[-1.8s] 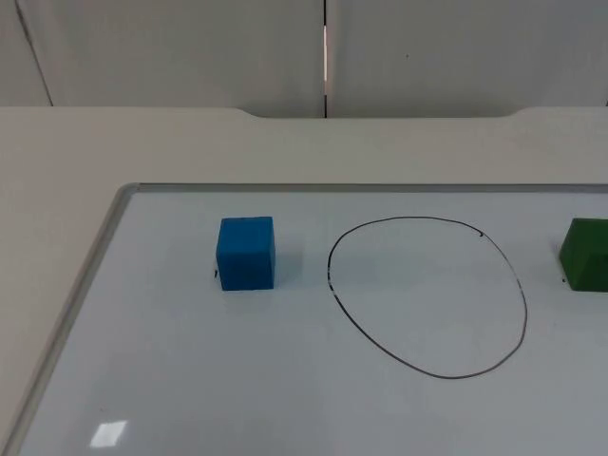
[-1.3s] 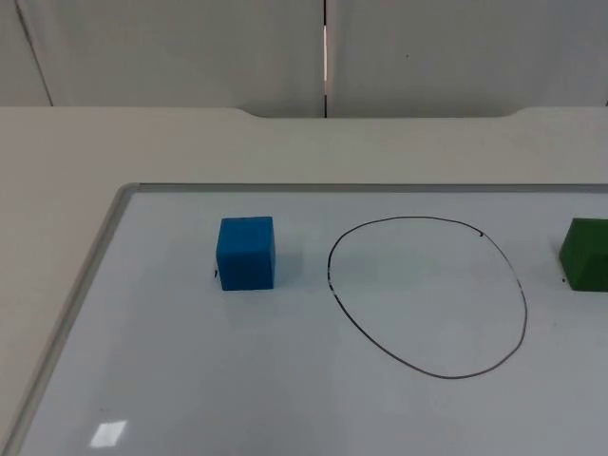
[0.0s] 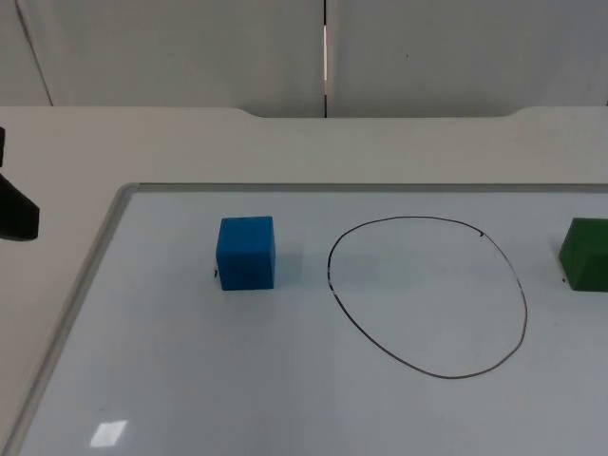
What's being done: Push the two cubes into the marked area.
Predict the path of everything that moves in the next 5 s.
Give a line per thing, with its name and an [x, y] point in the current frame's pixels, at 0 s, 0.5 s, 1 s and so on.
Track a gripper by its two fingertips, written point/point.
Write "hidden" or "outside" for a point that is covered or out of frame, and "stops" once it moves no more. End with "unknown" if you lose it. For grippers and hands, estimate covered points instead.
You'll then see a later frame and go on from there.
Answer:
blue cube: [246, 253] [246, 253] [246, 253] [246, 253] [246, 253] [246, 253] [249, 253] [257, 253] [272, 254] [296, 257] [316, 260]
robot's left gripper: outside/[17, 216] [71, 212]/[72, 212] [120, 267]/[121, 267] [176, 264]/[177, 264] [181, 227]/[181, 227] [186, 235]/[186, 235] [215, 255]/[215, 255] [223, 256]/[223, 256] [244, 260]/[244, 260] [274, 244]/[274, 244] [287, 249]/[287, 249]

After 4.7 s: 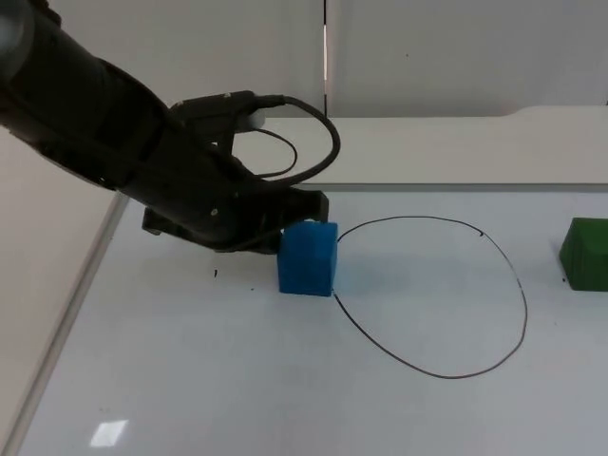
blue cube: [308, 258] [322, 261] [336, 264] [350, 267] [376, 273] [377, 273] [384, 272] [391, 271] stops
robot's left gripper: [276, 245]/[276, 245] [296, 252]/[296, 252] [307, 256]/[307, 256] [316, 259]/[316, 259] [342, 271]/[342, 271] [342, 270]/[342, 270] [352, 275]/[352, 275] [359, 261]/[359, 261] [361, 240]/[361, 240] [258, 59]/[258, 59] outside

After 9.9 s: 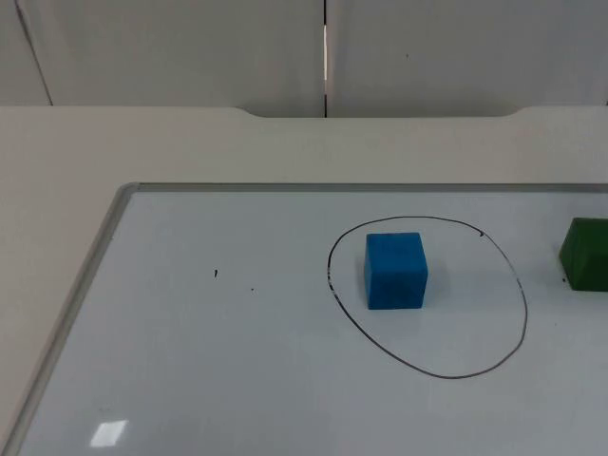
green cube: [598, 255] [598, 255] [593, 254] [588, 254] [570, 254] [546, 256] [513, 261] [478, 268] [470, 270] stops
robot's right gripper: outside outside outside outside outside [600, 247]/[600, 247] [579, 250]/[579, 250] [530, 255]/[530, 255] [525, 258]/[525, 258] [543, 225]/[543, 225] outside

